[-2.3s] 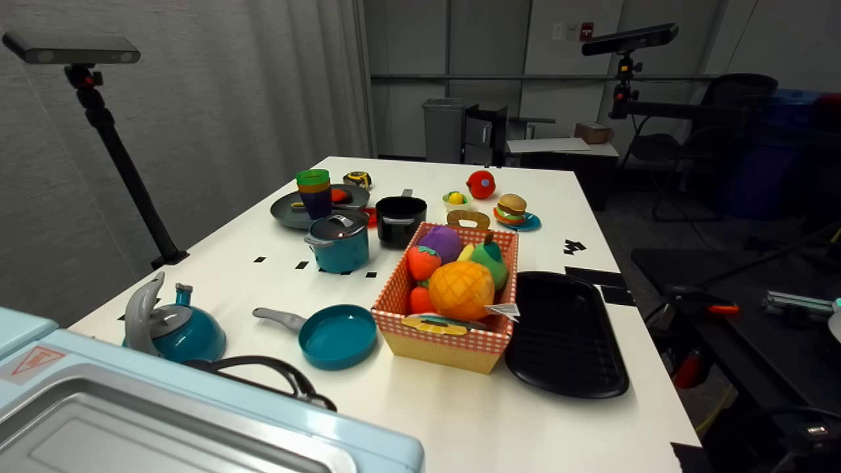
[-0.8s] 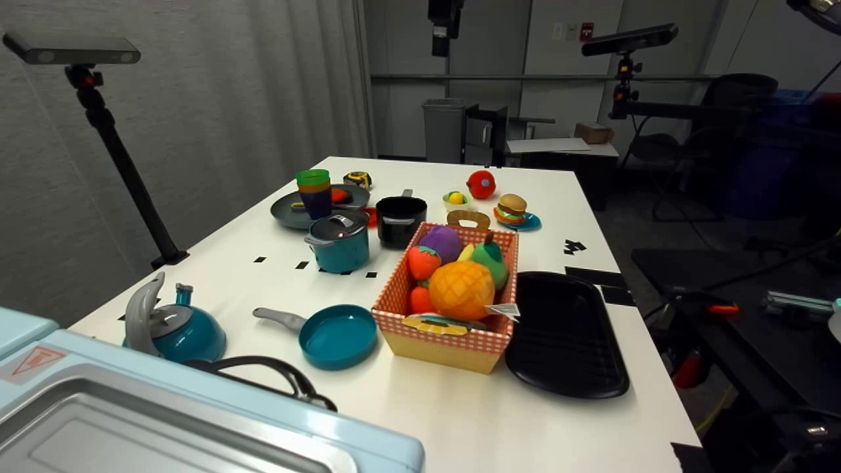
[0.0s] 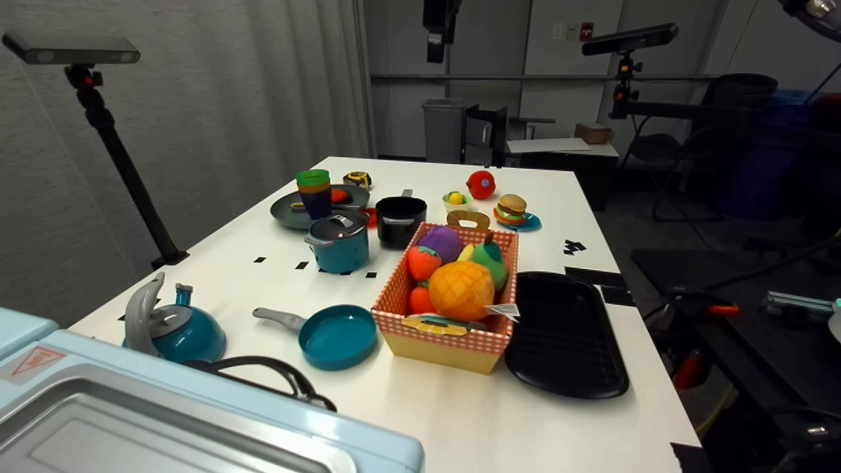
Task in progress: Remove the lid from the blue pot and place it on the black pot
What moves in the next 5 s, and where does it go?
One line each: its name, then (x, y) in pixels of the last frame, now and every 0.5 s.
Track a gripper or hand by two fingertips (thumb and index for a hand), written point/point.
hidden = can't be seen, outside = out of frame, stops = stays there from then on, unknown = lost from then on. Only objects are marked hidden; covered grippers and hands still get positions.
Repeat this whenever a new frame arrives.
black robot gripper: (435, 62)/(448, 43) (398, 148)/(416, 125) (367, 180)/(393, 152) (363, 184)/(389, 155) (361, 198)/(388, 169) (352, 209)/(382, 184) (338, 217)/(372, 196) (326, 224)/(362, 203) (325, 233)/(359, 214) (338, 223)/(347, 217) (339, 213)/(347, 208)
human hand: outside (840, 64)/(832, 74) (840, 37)/(829, 37) (840, 53)/(834, 56) (826, 53)/(811, 56) (807, 63)/(786, 63) (791, 78)/(769, 76) (781, 78)/(757, 76) (782, 83)/(757, 85) (789, 76)/(764, 79) (820, 56)/(798, 56)

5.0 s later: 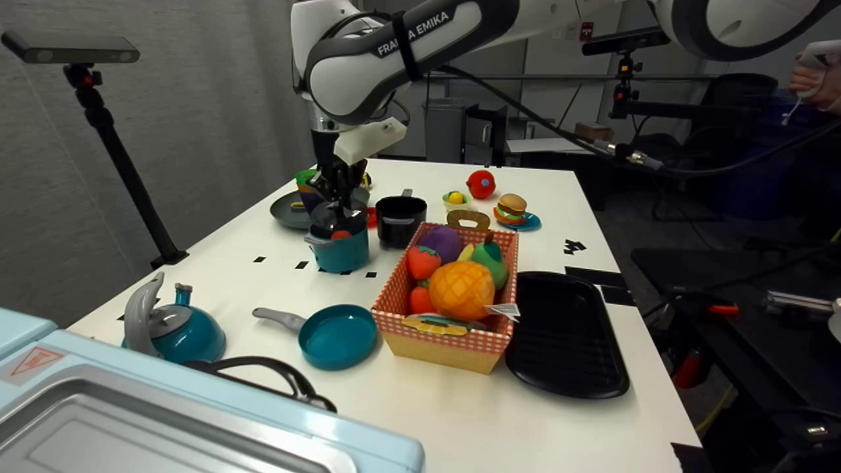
glass pot lid with grey handle: (339, 215) (348, 195) (363, 195) (378, 197) (390, 201) (400, 207) (399, 211) stops
black robot gripper: (339, 213)/(347, 208) (348, 192)/(355, 187) (362, 193)/(369, 187) (376, 195)/(384, 190) (388, 198)/(396, 193) (399, 203)/(407, 198) (397, 205)/(413, 196) (391, 205)/(420, 188) (385, 196)/(415, 179) (358, 168)/(387, 150) (347, 151)/(374, 134)
human hand: (820, 56)/(798, 56) (838, 64)/(828, 66) outside outside outside outside outside outside outside outside outside

